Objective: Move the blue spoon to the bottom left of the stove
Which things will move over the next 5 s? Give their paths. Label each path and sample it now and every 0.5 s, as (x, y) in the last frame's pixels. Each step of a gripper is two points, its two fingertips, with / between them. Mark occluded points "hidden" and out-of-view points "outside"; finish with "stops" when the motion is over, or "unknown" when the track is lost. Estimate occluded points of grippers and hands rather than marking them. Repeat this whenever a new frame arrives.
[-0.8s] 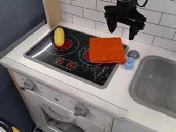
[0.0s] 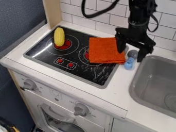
blue and gray spoon: (131, 59) (134, 60) (136, 61) (137, 61) (123, 50) (94, 44) (63, 47) (39, 51) (35, 51) (35, 49) (35, 48)
black robot gripper: (120, 53)/(139, 62) (123, 63)/(140, 71) (127, 70)/(140, 76) (130, 71)/(140, 76) (113, 62)/(125, 67) (85, 56)/(98, 60) (57, 61)/(70, 62) (34, 66)/(47, 65) (30, 65)/(43, 64) (29, 61)/(45, 60) (29, 59)/(46, 58)

